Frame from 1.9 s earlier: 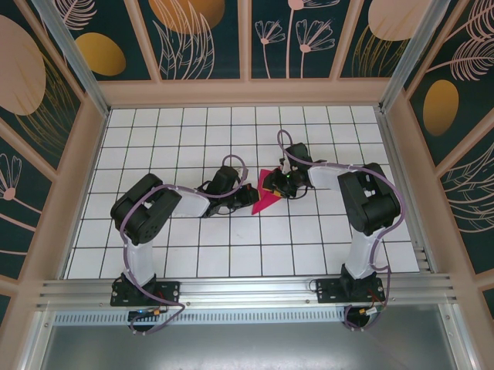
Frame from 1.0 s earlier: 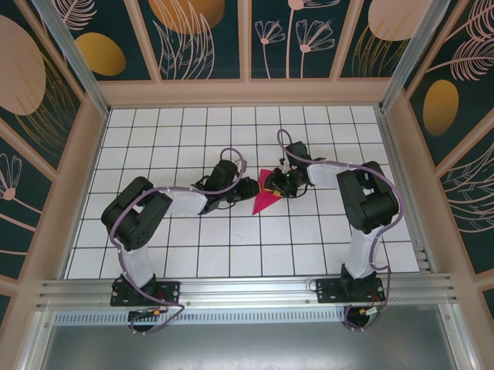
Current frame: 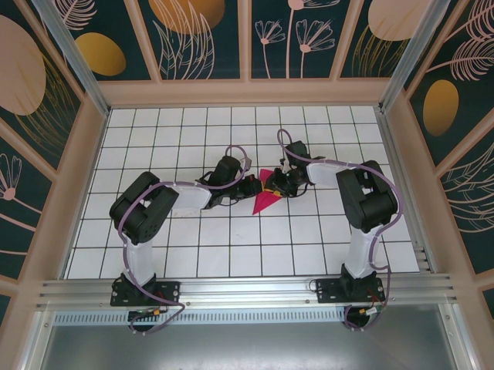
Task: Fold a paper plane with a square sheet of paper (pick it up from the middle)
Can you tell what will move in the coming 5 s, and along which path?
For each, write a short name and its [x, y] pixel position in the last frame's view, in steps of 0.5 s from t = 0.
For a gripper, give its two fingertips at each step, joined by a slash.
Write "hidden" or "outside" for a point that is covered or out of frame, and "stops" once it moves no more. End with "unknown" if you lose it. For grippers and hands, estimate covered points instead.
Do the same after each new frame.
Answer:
robot's left gripper: [262, 188]/[263, 188] [258, 192]/[259, 192] [263, 195]/[264, 195] [259, 196]/[259, 196] stops
robot's right gripper: [267, 191]/[272, 194] [266, 191]/[272, 194] [266, 190]/[272, 194] [266, 190]/[272, 194] [266, 190]/[272, 194] [266, 191]/[272, 194] [265, 189]/[272, 192] [272, 176]/[277, 178] [264, 190]/[264, 190] [268, 186]/[268, 186] [267, 182]/[267, 182]

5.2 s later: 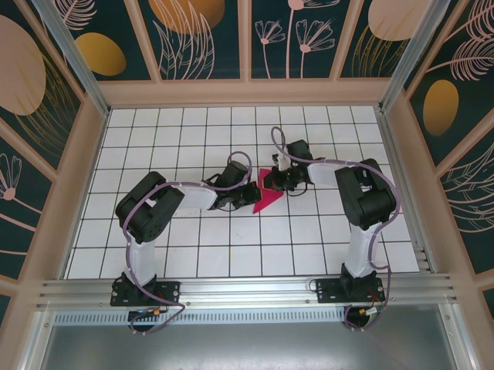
robot's left gripper: [259, 197]/[260, 197] [259, 197]/[260, 197] [259, 197]/[260, 197] [259, 197]/[260, 197] [259, 193]/[260, 193] [262, 192]/[263, 192] [262, 200]/[263, 200] [261, 202]/[262, 202] [259, 208]/[260, 208] [256, 214]/[257, 214] [260, 204]/[261, 204]
robot's right gripper: [263, 186]/[263, 186] [274, 174]/[274, 174] [280, 163]/[280, 163] [266, 187]/[266, 187] stops

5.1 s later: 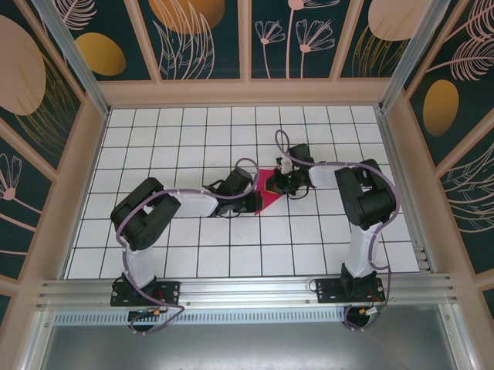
pink folded paper: [269, 187] [269, 187] [269, 187] [269, 187] [269, 187] [268, 187] [268, 187] [274, 173] [277, 170] [267, 189] [266, 190]
robot's right gripper: [266, 190]/[266, 190] [266, 190]/[266, 190] [266, 190]/[266, 190] [266, 190]/[266, 190] [265, 189]/[265, 189] [261, 198]/[261, 198] [261, 200]/[261, 200] [267, 184]/[267, 184] [270, 180]/[270, 180] [259, 202]/[260, 202] [260, 202]/[260, 202]

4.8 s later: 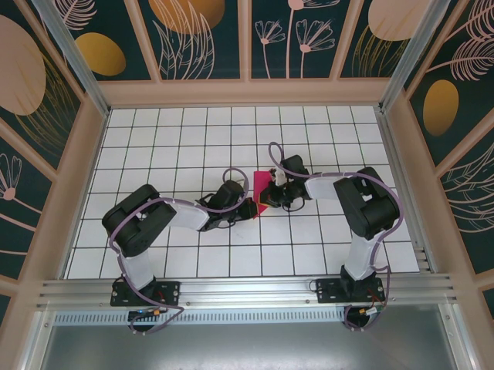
pink folded paper: [266, 190] [266, 190] [266, 190] [266, 190] [265, 189] [264, 188] [263, 187] [258, 176] [252, 164] [238, 162] [223, 159]
robot's left gripper: [256, 210]/[257, 209] [256, 210]/[256, 210] [256, 210]/[256, 210] [255, 209]/[257, 208] [241, 190]/[253, 186] [220, 196]/[240, 187] [216, 194]/[237, 184] [229, 195]/[245, 185] [246, 181]/[251, 177] [247, 177]/[248, 176] [237, 174]/[237, 174]
robot's right gripper: [259, 202]/[260, 202] [261, 196]/[262, 196] [269, 183]/[269, 183] [277, 163]/[281, 166] [272, 183]/[279, 188] [263, 190]/[269, 194] [257, 191]/[259, 192] [255, 177]/[255, 177] [250, 168]/[250, 168] [251, 168]/[251, 169] [264, 158]/[273, 165]

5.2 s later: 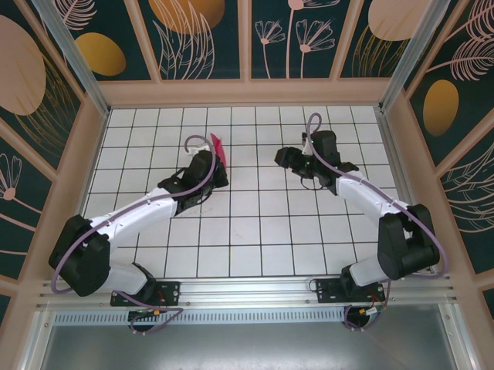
pink folded paper: [218, 158] [220, 169] [222, 180] [221, 179] [222, 182] [231, 187] [242, 193] stops
robot's left gripper: [220, 171]/[221, 170] [217, 183]/[217, 183] [213, 175]/[236, 173] [172, 187]/[196, 175] [172, 189]/[195, 176] [176, 189]/[199, 177] [192, 193]/[211, 180] [208, 198]/[221, 186] [227, 208]/[237, 198] [233, 206]/[241, 196] [236, 203]/[244, 194]
robot's right gripper: [277, 157]/[289, 163] [291, 157]/[309, 165] [279, 166]/[295, 172] [218, 187]/[228, 188] [213, 190]/[223, 190] [236, 206]/[244, 203] [242, 197]/[252, 196] [248, 198]/[257, 199] [250, 196]/[258, 199] stops

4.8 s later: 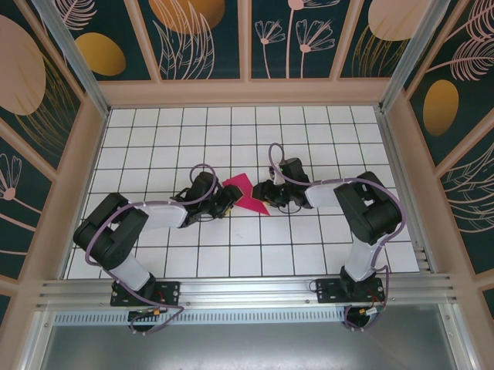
pink folded paper: [244, 193] [244, 193] [245, 193] [245, 193] [246, 193] [246, 191] [246, 190] [246, 190] [246, 190] [246, 186] [248, 184]
robot's left gripper: [232, 205]/[241, 195] [236, 204]/[243, 195] [233, 205]/[242, 196] [236, 204]/[242, 198] [240, 200]/[241, 200] [241, 197]/[242, 197] [241, 196]/[242, 196] [241, 197]/[241, 196] [239, 197]/[242, 194] [216, 183]/[225, 173] [226, 191]/[236, 183]
robot's right gripper: [252, 195]/[259, 198] [253, 195]/[259, 198] [253, 195]/[260, 198] [254, 195]/[260, 198] [255, 194]/[264, 197] [251, 200]/[261, 195] [248, 211]/[255, 203] [248, 204]/[253, 198] [250, 201]/[251, 200] [252, 194]/[252, 194] [252, 192]/[252, 192]

